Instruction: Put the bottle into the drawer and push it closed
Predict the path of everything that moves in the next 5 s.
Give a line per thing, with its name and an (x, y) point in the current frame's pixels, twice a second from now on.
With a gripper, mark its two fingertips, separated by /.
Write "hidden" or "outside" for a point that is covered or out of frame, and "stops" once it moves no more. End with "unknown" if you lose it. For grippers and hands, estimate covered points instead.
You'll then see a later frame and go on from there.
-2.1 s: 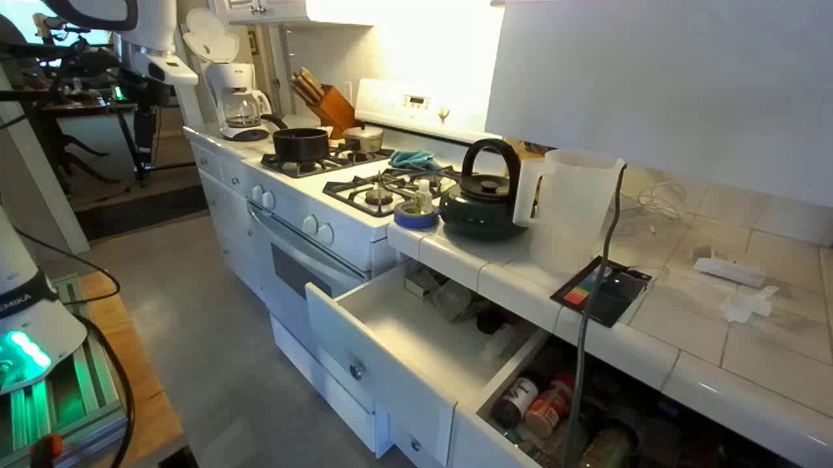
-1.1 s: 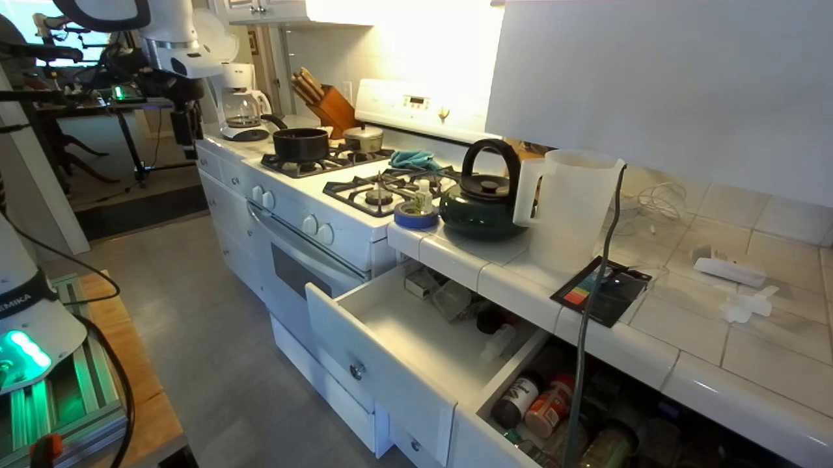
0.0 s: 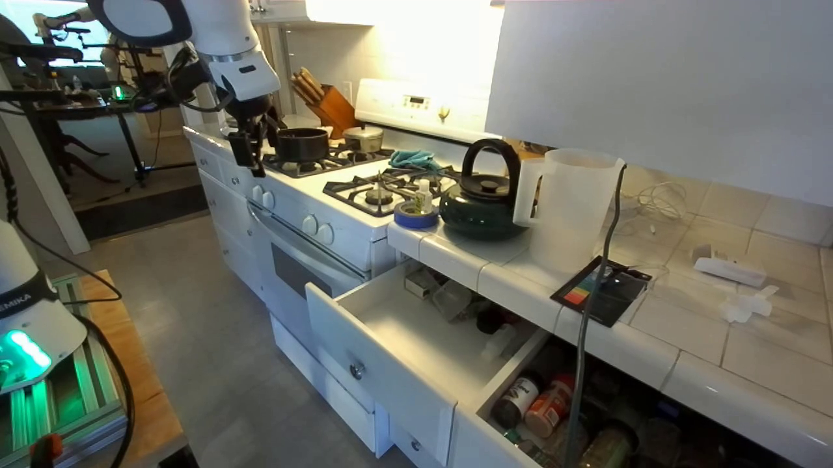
gripper: (261, 176)/(276, 149) (322, 190)/(339, 160) (377, 202)/(400, 173) (407, 199)/(433, 173) (407, 182)/(436, 160) (398, 182)/(428, 165) (406, 187)/(435, 173) (417, 189)/(429, 183) (423, 189)/(426, 188) (423, 186)/(430, 182) (414, 183)/(438, 173)

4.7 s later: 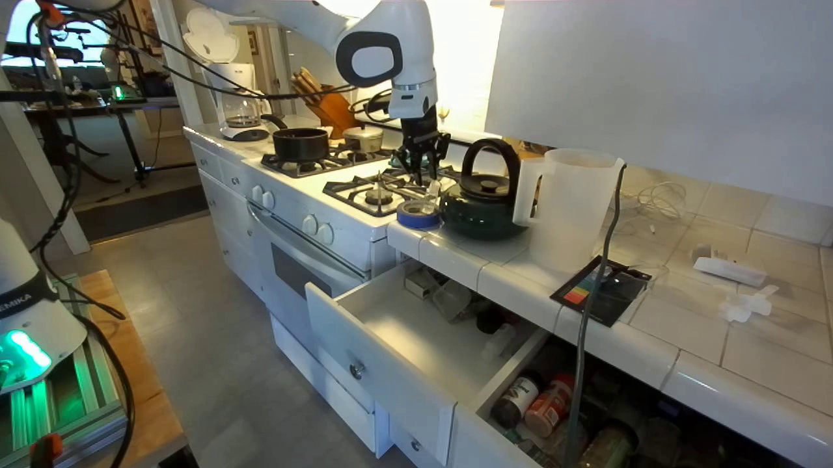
small clear bottle: (431, 198) (425, 198) (424, 198) (423, 198) (420, 187) (417, 175) (388, 199) (384, 268) (387, 303) (404, 308) (410, 316)
gripper: (420, 185)/(433, 179) (411, 183)/(439, 170) (408, 190)/(437, 178) (414, 199)/(430, 192) (417, 198)/(428, 194) (415, 176)/(426, 171) (381, 196)/(395, 191) (375, 266)/(390, 261) (379, 302)/(394, 298) (397, 305)/(411, 301) (405, 313)/(418, 309)

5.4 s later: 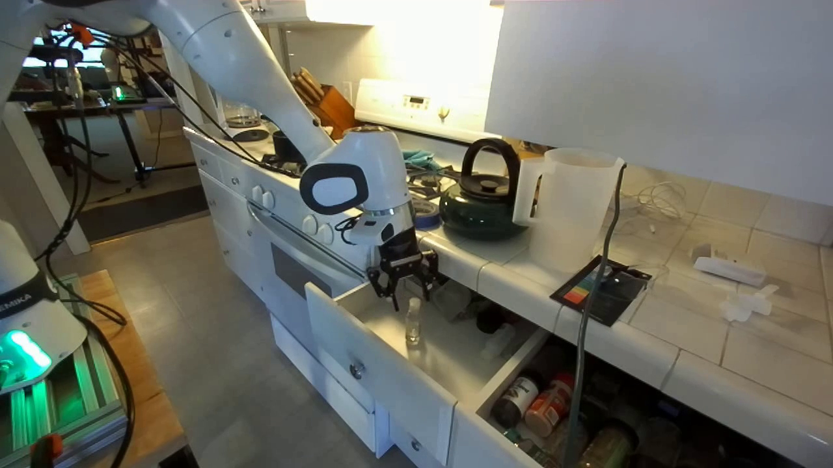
gripper: (398, 308)/(425, 299) (366, 275)/(409, 257) (309, 300)/(357, 275) (271, 346)/(314, 310) (283, 347)/(307, 308) (287, 345)/(309, 307) (315, 334)/(312, 299) (326, 320)/(302, 293) (305, 345)/(273, 318) (315, 356)/(284, 328) (338, 382)/(311, 357)

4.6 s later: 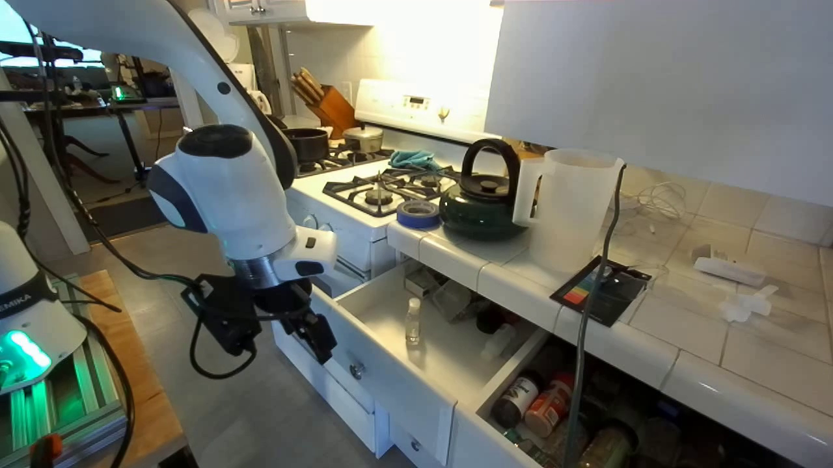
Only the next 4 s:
small clear bottle: (413, 322) (413, 322) (413, 322) (414, 321) (425, 311) hidden hidden hidden hidden
white drawer with metal knob: (419, 348) (419, 348) (419, 348) (420, 347) (430, 340) (444, 329) (458, 316) (464, 309) (465, 308)
gripper: (323, 360)/(293, 333) (341, 384)/(317, 361) (359, 374)/(350, 364) (360, 358)/(360, 358) (379, 339)/(379, 339) (407, 328)/(407, 328) (447, 305)/(447, 305) (455, 303)/(455, 303) (366, 388)/(366, 388)

